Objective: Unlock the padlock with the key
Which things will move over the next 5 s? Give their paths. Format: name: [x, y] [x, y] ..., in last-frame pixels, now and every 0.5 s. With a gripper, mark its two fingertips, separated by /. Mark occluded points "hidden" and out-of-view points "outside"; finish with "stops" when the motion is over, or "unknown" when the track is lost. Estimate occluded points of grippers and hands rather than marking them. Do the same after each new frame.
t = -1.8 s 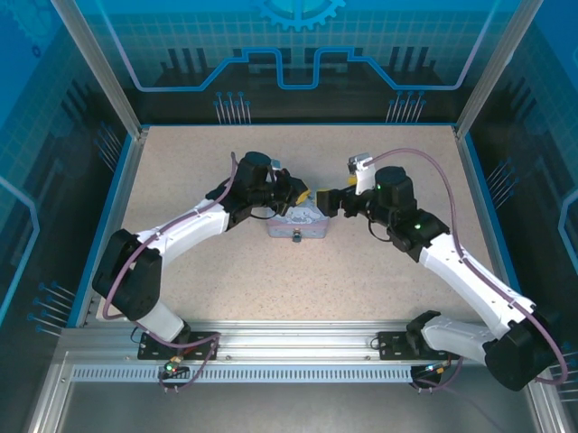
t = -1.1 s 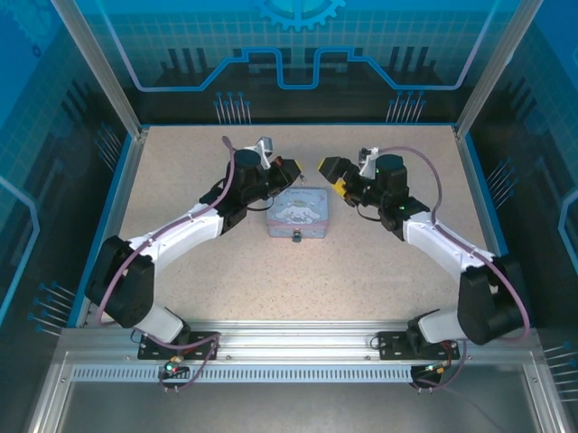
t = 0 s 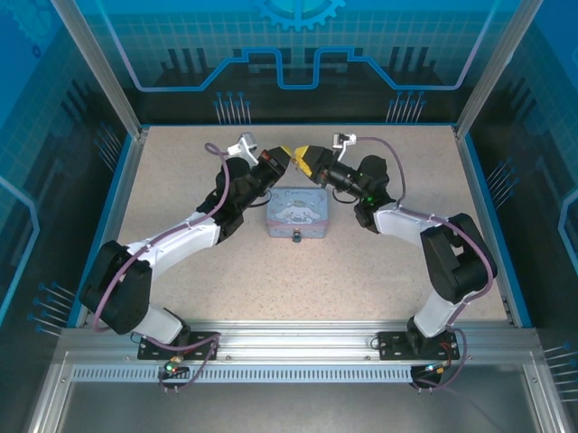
small silver key: [293, 161] [292, 160] [291, 159] [291, 158] [292, 160] [299, 170] [311, 191] [311, 198] [312, 205] [314, 211] [316, 218]
robot's left gripper: [289, 151]/[289, 150] [288, 148]/[288, 148] [288, 148]/[288, 147] [288, 147]/[288, 147] [287, 150]/[289, 147] [272, 156]/[283, 142] [273, 189]/[292, 174] [281, 203]/[303, 189] [285, 200]/[310, 189] [275, 199]/[300, 187] [259, 228]/[282, 217]
robot's right gripper: [296, 152]/[296, 157] [293, 153]/[293, 157] [292, 156]/[291, 158] [292, 157]/[292, 158] [293, 159]/[293, 160] [302, 172]/[302, 172] [315, 193]/[315, 193] [317, 207]/[318, 207] [313, 197]/[313, 197] [313, 199]/[314, 199] [319, 217]/[319, 217]

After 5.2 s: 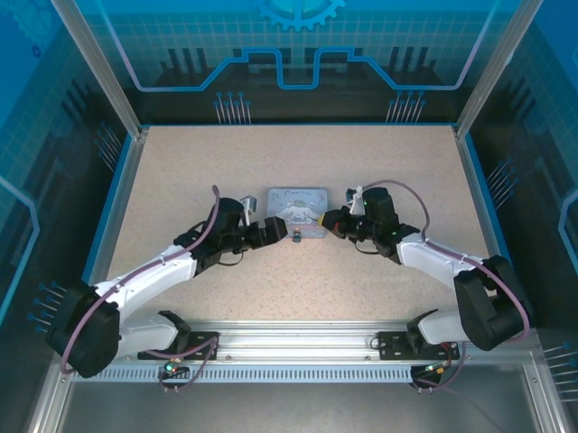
small silver key: [317, 220] [318, 217] [319, 214] [322, 197] [317, 191] stops
blue cartoon tin box: [297, 212] [298, 208] [298, 205] [298, 202] [300, 198] [303, 195] stops
small metal padlock: [296, 236] [297, 232] [298, 228] [297, 226] [297, 223] hidden [302, 216] stops
robot's left gripper: [262, 237]/[285, 229] [277, 248]/[303, 247] [285, 232]/[311, 233] [285, 231]/[311, 233] [289, 225]/[315, 229] [303, 221]/[327, 227] [304, 220]/[326, 219] [305, 220]/[323, 217] [305, 221]/[320, 216] [304, 220]/[316, 216] [304, 221]/[313, 218]
robot's right gripper: [320, 221]/[320, 221] [321, 224]/[322, 224] [321, 213]/[321, 213] [325, 195]/[325, 195] [319, 192]/[319, 192] stops

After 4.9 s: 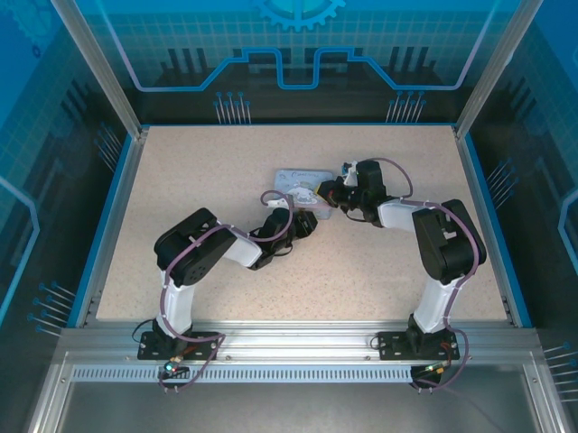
small silver key: [313, 191] [313, 191] [315, 191] [316, 191] [323, 190] [332, 205] [334, 216] [337, 214] [338, 216] [336, 219] [334, 219]
blue cartoon tin box: [303, 194] [303, 194] [304, 194] [305, 194] [311, 195] [314, 199] [316, 202] [320, 203] [319, 201] stops
small metal padlock: [302, 216] hidden hidden hidden hidden hidden [321, 216] [323, 214] [324, 212] stops
robot's left gripper: [304, 221]/[313, 217] [305, 220]/[311, 218] [307, 219]/[310, 218] [310, 220]/[312, 219] [315, 222]/[317, 221] [313, 225]/[315, 224] [317, 221]/[319, 219] [322, 217]/[324, 215] [323, 212]/[324, 210] stops
robot's right gripper: [315, 191]/[316, 191] [315, 191]/[316, 191] [316, 191]/[316, 192] [317, 191]/[317, 191] [327, 183]/[327, 183] [337, 209]/[337, 209] [337, 218]/[337, 218] [338, 212]/[338, 213] [343, 216]/[343, 216] [338, 219]/[338, 220] [336, 220]/[337, 220]

